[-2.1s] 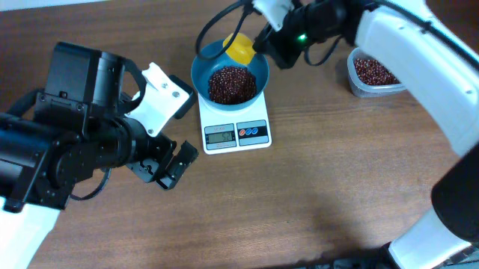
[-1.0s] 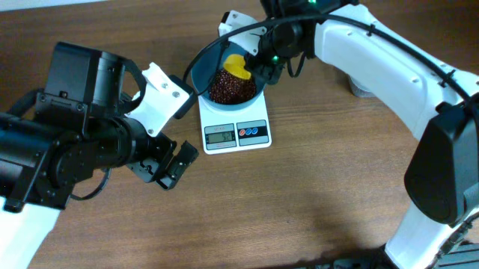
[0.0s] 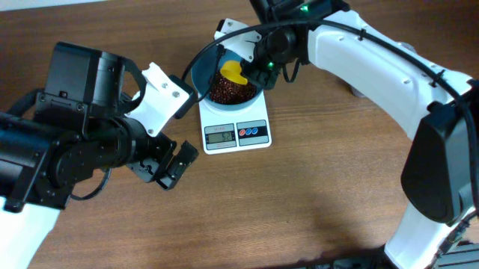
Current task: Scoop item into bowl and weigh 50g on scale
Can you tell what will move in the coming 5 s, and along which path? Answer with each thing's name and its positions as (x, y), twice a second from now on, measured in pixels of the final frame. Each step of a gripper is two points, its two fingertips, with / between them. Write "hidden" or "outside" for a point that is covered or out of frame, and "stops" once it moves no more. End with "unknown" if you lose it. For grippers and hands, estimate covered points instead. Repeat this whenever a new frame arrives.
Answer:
yellow measuring scoop: (242, 69) (240, 75) (241, 72) (244, 63) (247, 54) (243, 60) (236, 75) (235, 79) (241, 74) stops
right gripper: (244, 72)/(242, 67) (243, 76)/(241, 71) (244, 72)/(242, 67) (247, 63)/(245, 59) (250, 55)/(249, 50) (246, 59)/(244, 55) (236, 72)/(234, 68) (238, 77)/(236, 72) (245, 74)/(243, 70) (245, 72)/(243, 67) (241, 71)/(238, 66)

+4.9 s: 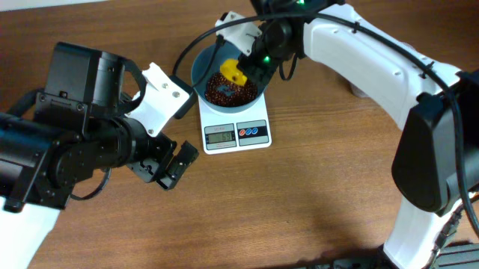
yellow measuring scoop: (242, 70) (238, 78) (235, 83) (234, 90) (230, 86) (241, 74) (243, 77) (242, 81) (237, 91) (238, 84) (241, 73)
right gripper: (241, 69)/(239, 65) (239, 76)/(237, 72) (238, 81)/(236, 76) (237, 89)/(235, 84) (237, 86)/(234, 81) (249, 73)/(247, 69) (248, 76)/(246, 71) (245, 79)/(242, 75) (240, 89)/(238, 84) (244, 83)/(241, 79) (249, 72)/(247, 69)

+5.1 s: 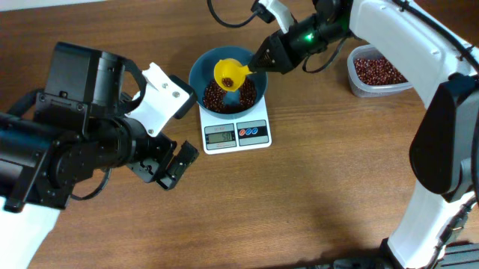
yellow measuring scoop: (242, 71) (254, 54) (315, 39) (392, 43) (418, 42) (429, 30) (380, 95) (378, 122) (387, 139) (410, 148) (422, 154)
right gripper: (250, 70)/(248, 66) (264, 54)/(262, 50) (327, 40)/(325, 36) (396, 46)/(395, 42) (410, 49)/(408, 44) (435, 32)/(434, 27) (389, 96)/(389, 92) (393, 124)/(374, 112) (409, 143)/(367, 121) (436, 152)/(387, 133) (452, 146)/(389, 133)

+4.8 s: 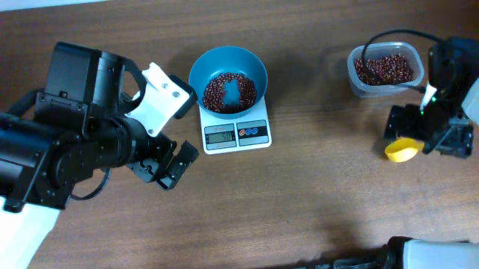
yellow measuring scoop: (413, 148) (436, 164) (436, 166) (436, 167) (436, 167) hidden (436, 167) stops
left gripper: (150, 108)/(191, 146) (150, 108)/(191, 146) (150, 108)/(191, 146) (150, 108)/(191, 146) (150, 108)/(191, 146) (150, 108)/(191, 146) (150, 108)/(191, 146) (150, 108)/(191, 146) (150, 108)/(191, 146) (143, 106)/(186, 143) (135, 104)/(179, 139)
right gripper: (448, 152)/(388, 135) (458, 137)/(389, 129) (427, 65)/(422, 62) (433, 39)/(468, 45) (394, 72)/(465, 47) (367, 105)/(430, 85) (357, 122)/(417, 103) (343, 126)/(399, 110) (339, 128)/(393, 112) stops

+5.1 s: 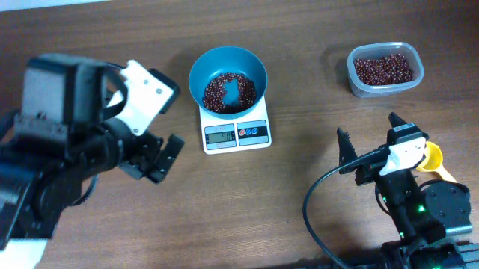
left gripper: (133, 103)/(178, 138) (82, 122)/(142, 140) (59, 139)/(123, 144) (60, 147)/(121, 147) (65, 150)/(123, 148) (66, 152)/(122, 148) (64, 154)/(120, 149) stops

